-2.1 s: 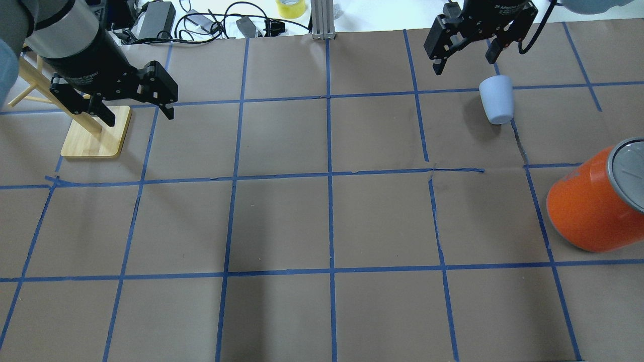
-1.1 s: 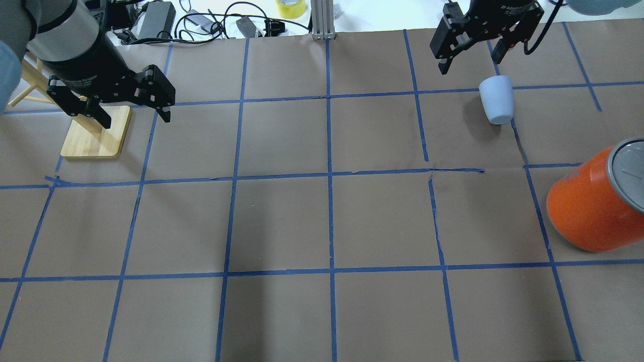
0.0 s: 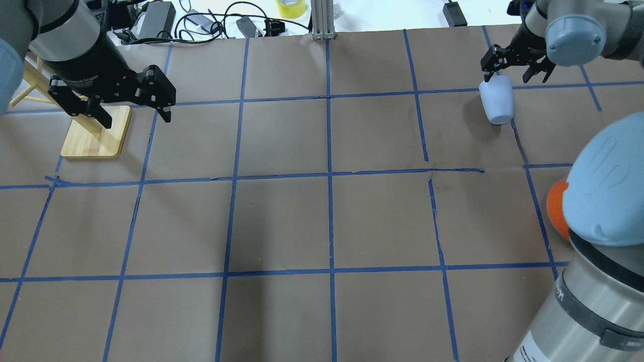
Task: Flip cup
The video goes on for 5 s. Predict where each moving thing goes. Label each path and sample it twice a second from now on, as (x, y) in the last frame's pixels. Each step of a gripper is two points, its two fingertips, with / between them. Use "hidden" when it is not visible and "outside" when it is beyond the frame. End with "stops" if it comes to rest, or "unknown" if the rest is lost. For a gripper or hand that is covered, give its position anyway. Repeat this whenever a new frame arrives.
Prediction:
pale blue cup: (497, 100) (497, 100) (498, 98) (488, 94) (435, 90) (370, 116) (330, 133) (317, 148) (313, 158) (310, 160) (301, 157)
robot's left gripper: (113, 125)/(167, 118) (113, 125)/(167, 119) (112, 125)/(167, 118) (112, 124)/(166, 118) (111, 123)/(166, 117) (107, 121)/(162, 114) (107, 121)/(162, 114) (85, 119)/(139, 109) (72, 121)/(126, 110) stops
robot's right gripper: (488, 78)/(524, 79) (481, 88)/(514, 89) (480, 92)/(512, 93) (480, 83)/(509, 80) (412, 88)/(437, 76) (349, 119)/(371, 101) (313, 143)/(326, 118) (306, 168)/(305, 141) (303, 174)/(305, 147) (300, 174)/(302, 147) (303, 164)/(308, 131)

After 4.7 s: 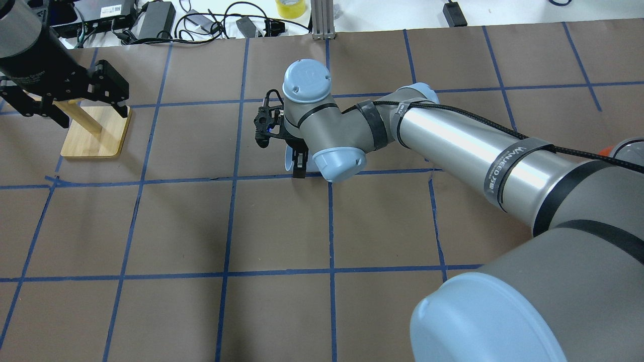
pale blue cup: (306, 158) (297, 157) (292, 156) (292, 156) (292, 156) (292, 156) (292, 156) (292, 155) (288, 152) (269, 139) (252, 121)
robot's left gripper: (70, 124)/(124, 114) (68, 123)/(123, 113) (75, 126)/(128, 116) (115, 132)/(160, 119) (186, 142)/(221, 126) (228, 138)/(257, 123) (264, 147)/(292, 136) (278, 156)/(305, 146) (290, 145)/(302, 139) (282, 131)/(284, 131) (262, 108)/(264, 107)
robot's right gripper: (300, 172)/(302, 144) (314, 153)/(322, 121) (358, 127)/(373, 96) (415, 110)/(443, 84) (443, 99)/(487, 78) (460, 87)/(512, 70) (462, 78)/(517, 66) stops

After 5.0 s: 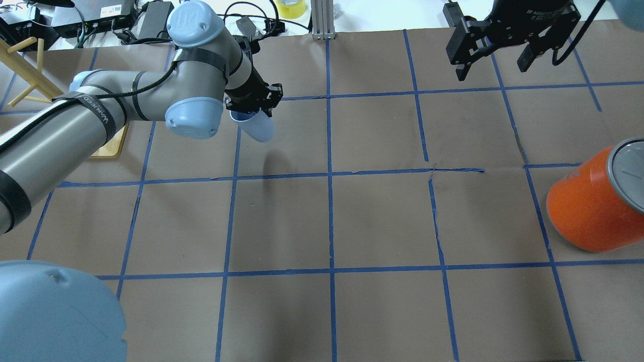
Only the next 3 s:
pale blue cup: (253, 122) (205, 99) (196, 108) (193, 118) stops
robot's left gripper: (262, 109)/(265, 108) (217, 88)/(219, 88) (205, 103)/(208, 103) (204, 112)/(206, 112) (188, 110)/(211, 108) (156, 101)/(198, 96) (129, 107)/(179, 98)

